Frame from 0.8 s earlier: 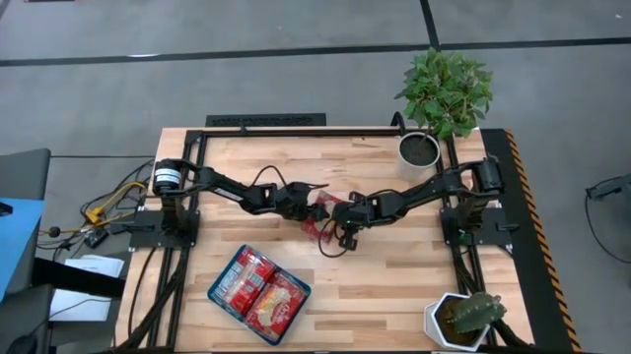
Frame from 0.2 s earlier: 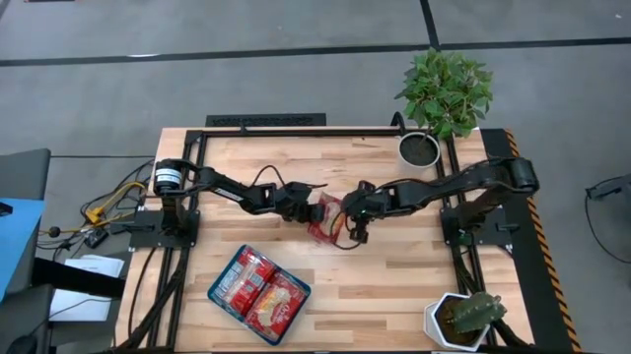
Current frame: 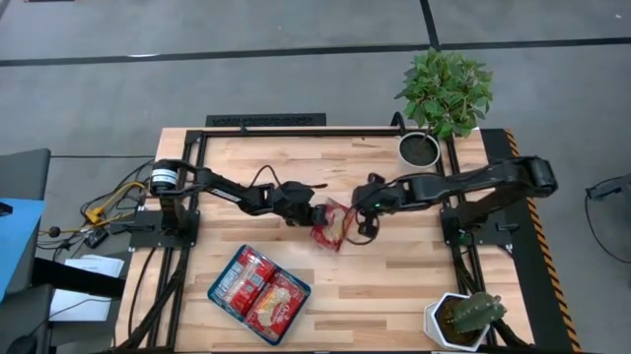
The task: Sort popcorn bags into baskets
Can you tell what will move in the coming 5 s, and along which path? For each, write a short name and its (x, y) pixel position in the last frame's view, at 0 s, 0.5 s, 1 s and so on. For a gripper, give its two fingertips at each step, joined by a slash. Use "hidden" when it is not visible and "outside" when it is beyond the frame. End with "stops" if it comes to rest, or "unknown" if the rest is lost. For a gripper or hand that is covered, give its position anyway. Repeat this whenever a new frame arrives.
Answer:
red popcorn bag: (333, 224) (315, 235) (281, 295) (277, 303) stops
robot's left gripper: (328, 222)/(328, 222) (313, 233)/(313, 233) (278, 289)/(278, 289) (282, 315)/(282, 315) (267, 313)/(268, 314) (272, 305)/(273, 305) (272, 303)/(274, 304) (267, 297)/(276, 302) (273, 277)/(281, 283) (268, 238)/(270, 247) (251, 217)/(245, 229)
robot's right gripper: (353, 208)/(353, 208) (366, 200)/(366, 199) (365, 204)/(365, 203) (364, 204)/(365, 203) (364, 205)/(365, 203) (364, 204)/(365, 203) (364, 204)/(365, 203) (364, 205)/(365, 203) (368, 199)/(368, 197) (413, 181)/(414, 179) (442, 167)/(442, 166)

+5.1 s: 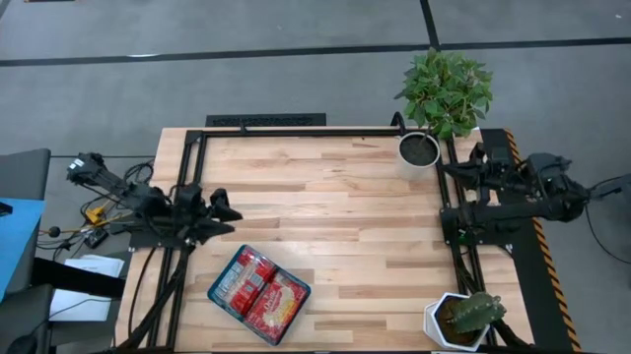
robot's left gripper: (243, 216)/(235, 228) (232, 220)/(222, 231) (235, 234)/(224, 246) (225, 224)/(214, 238) (226, 230)/(216, 244) (235, 230)/(228, 245) (242, 236)/(235, 249) stops
robot's right gripper: (444, 167)/(444, 166) (425, 177)/(425, 176) (397, 199)/(397, 198) (396, 200)/(397, 198) (396, 200)/(396, 198) stops

